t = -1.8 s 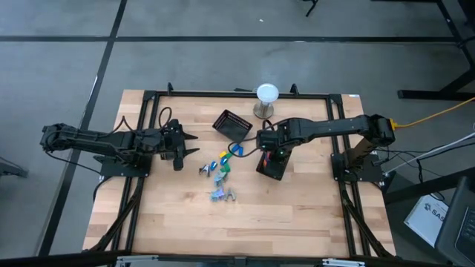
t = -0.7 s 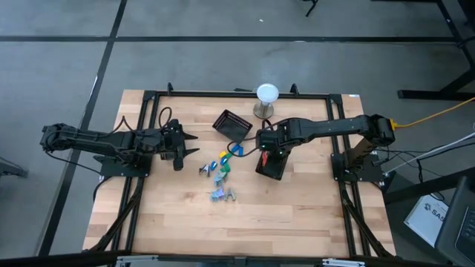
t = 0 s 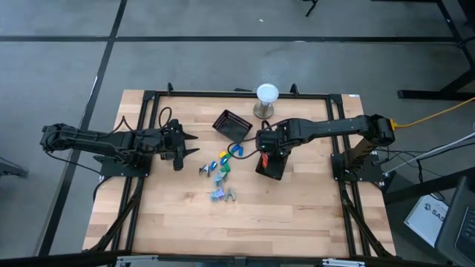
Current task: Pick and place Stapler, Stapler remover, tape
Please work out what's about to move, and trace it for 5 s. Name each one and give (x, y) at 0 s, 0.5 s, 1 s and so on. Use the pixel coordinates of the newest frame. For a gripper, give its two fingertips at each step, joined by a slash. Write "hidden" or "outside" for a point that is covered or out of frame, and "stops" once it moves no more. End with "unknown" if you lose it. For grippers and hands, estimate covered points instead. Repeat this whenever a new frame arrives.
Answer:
robot's right gripper: (272, 163)/(273, 157) (273, 159)/(274, 154) (273, 157)/(273, 155) (272, 160)/(273, 158) (272, 161)/(273, 159) (273, 162)/(275, 156) (272, 160)/(274, 152) (259, 180)/(260, 171) (252, 198)/(253, 188) (253, 192)/(253, 184) (259, 187)/(261, 179)

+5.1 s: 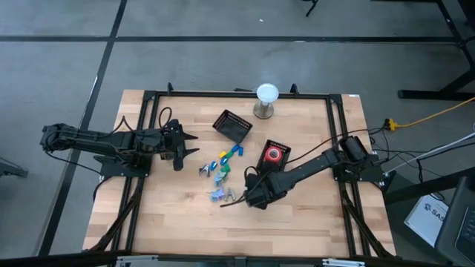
red tape roll: (274, 154) (278, 145) (284, 125) (285, 123) (286, 120) stops
black basket with stacked tape rolls: (273, 159) (277, 151) (283, 132) (284, 129) (285, 126) stops
black mesh basket: (232, 126) (232, 126) (232, 126) (232, 126) (232, 126) (232, 126) (234, 127) (237, 129) (241, 139) (246, 153) (248, 165)
blue mini stapler: (240, 151) (240, 151) (240, 151) (240, 151) (240, 151) (240, 151) (240, 151) (240, 151) (237, 154) (233, 159) (229, 162)
robot's right gripper: (259, 185)/(261, 177) (267, 174)/(270, 167) (277, 154)/(281, 148) (278, 147)/(282, 140) (255, 150)/(255, 141) (246, 144)/(245, 137) (245, 142)/(243, 135) (247, 147)/(246, 140) (249, 153)/(248, 150) (244, 172)/(244, 171) (250, 190)/(249, 186)

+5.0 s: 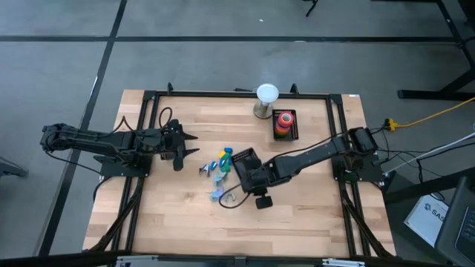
robot's right gripper: (250, 190)/(249, 186) (249, 193)/(249, 186) (238, 195)/(237, 186) (232, 195)/(229, 186) (232, 189)/(230, 179) (229, 182)/(227, 173) (213, 184)/(212, 174) (207, 185)/(207, 177) (222, 183)/(221, 175) (223, 182)/(221, 174) (221, 178)/(220, 170)

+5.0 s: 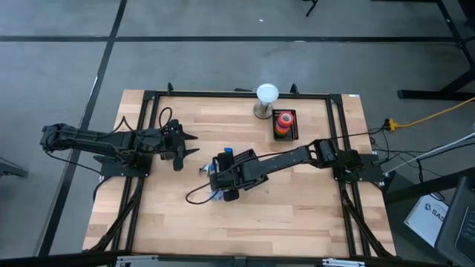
robot's right gripper: (221, 178)/(220, 170) (222, 172)/(221, 167) (221, 170)/(221, 169) (220, 170)/(220, 169) (233, 160)/(234, 160) (239, 163)/(239, 163) (239, 164)/(239, 161) (232, 169)/(233, 161) (222, 185)/(221, 177) (220, 182)/(219, 174) (219, 179)/(219, 174)

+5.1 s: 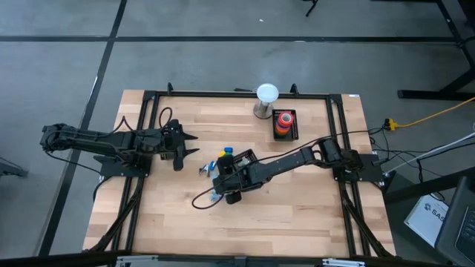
robot's right gripper: (220, 179)/(219, 175) (218, 179)/(218, 176) (217, 178)/(217, 176) (217, 179)/(217, 179) (216, 177)/(216, 177) (235, 168)/(235, 168) (251, 165)/(252, 165) (255, 165)/(255, 165) (255, 164)/(255, 163) (254, 165)/(256, 162) (250, 168)/(253, 162)

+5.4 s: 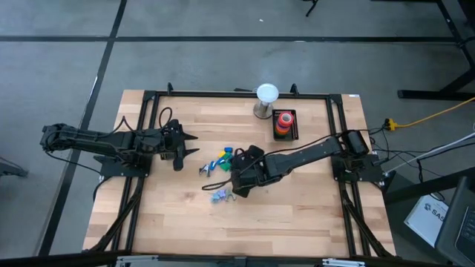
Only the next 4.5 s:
robot's right gripper: (238, 172)/(241, 165) (228, 195)/(226, 188) (226, 200)/(225, 193) (234, 200)/(235, 194) (234, 197)/(237, 192) (233, 197)/(236, 192) (229, 197)/(232, 192) (233, 192)/(233, 190) (232, 192)/(232, 192) (225, 184)/(225, 183)

